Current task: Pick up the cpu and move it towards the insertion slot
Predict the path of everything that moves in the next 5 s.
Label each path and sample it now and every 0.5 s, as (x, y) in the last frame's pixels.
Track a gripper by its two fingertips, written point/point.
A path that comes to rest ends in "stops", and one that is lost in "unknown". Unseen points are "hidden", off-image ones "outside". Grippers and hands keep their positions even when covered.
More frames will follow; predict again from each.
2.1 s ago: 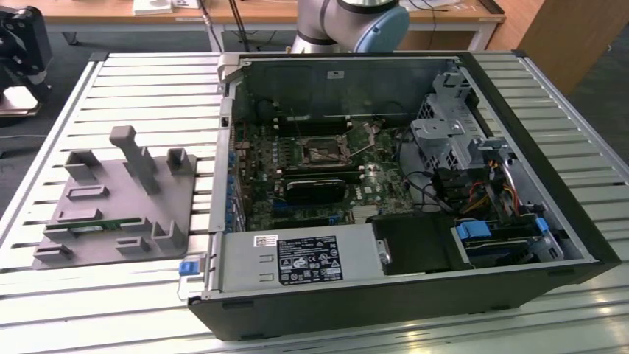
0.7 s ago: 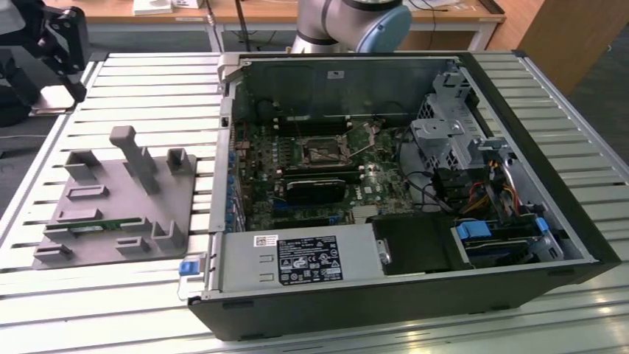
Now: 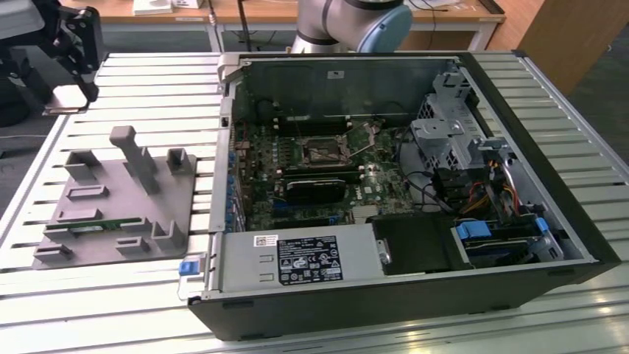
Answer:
square silver CPU chip: (67, 99) (74, 99) (82, 98) (89, 98) (96, 98) (103, 98) (109, 98) (115, 98) (121, 98) (127, 98) (131, 98)
gripper: (93, 109)/(52, 111) (100, 109)/(60, 111) (106, 108)/(66, 110) (114, 108)/(74, 110) (121, 108)/(82, 110) (129, 108)/(90, 110) (133, 107)/(94, 109) (139, 107)/(100, 109) (145, 107)/(106, 109) (150, 107)/(112, 109) (155, 107)/(117, 109)

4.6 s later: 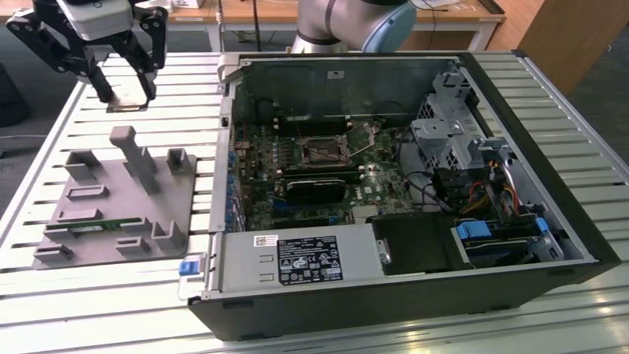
square silver CPU chip: (128, 98) (132, 98) (137, 97) (142, 97) (150, 97) (157, 97) (163, 96) (170, 96) (176, 96) (182, 96) (188, 96)
gripper: (151, 107)/(113, 109) (156, 106)/(118, 109) (161, 106)/(123, 108) (166, 106)/(128, 108) (173, 106)/(135, 108) (180, 106)/(142, 108) (187, 105)/(149, 107) (193, 105)/(156, 107) (199, 105)/(162, 107) (204, 105)/(167, 107) (210, 105)/(173, 106)

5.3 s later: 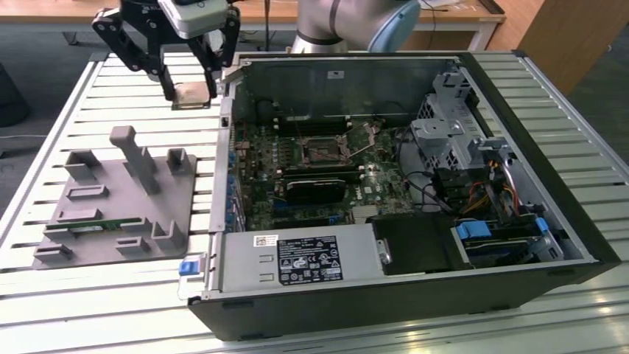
square silver CPU chip: (192, 95) (198, 95) (205, 94) (212, 94) (220, 93) (228, 92) (237, 89) (246, 87) (256, 85) (267, 82) (278, 79)
gripper: (213, 104)/(177, 106) (219, 104)/(183, 106) (225, 104)/(189, 106) (232, 104)/(197, 106) (241, 103)/(205, 105) (247, 102)/(212, 104) (256, 99)/(221, 101) (264, 97)/(229, 99) (275, 93)/(241, 95) (287, 90)/(254, 92) (297, 87)/(265, 89)

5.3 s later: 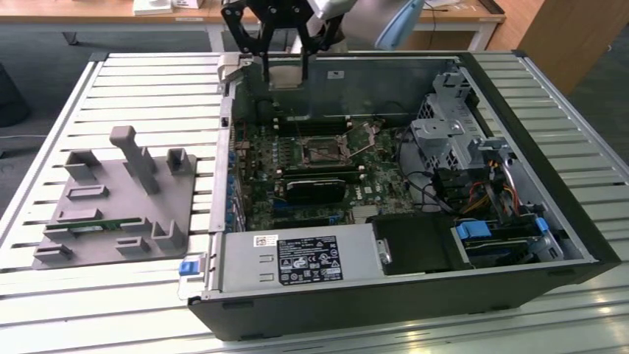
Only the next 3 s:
square silver CPU chip: (285, 78) (293, 76) (302, 73) (310, 71) (321, 69) (332, 68) (344, 66)
gripper: (302, 86)/(270, 87) (309, 83)/(278, 85) (317, 81)/(286, 83) (324, 79)/(293, 81) (332, 78)/(302, 79) (341, 77)/(311, 79) (358, 75)/(329, 76)

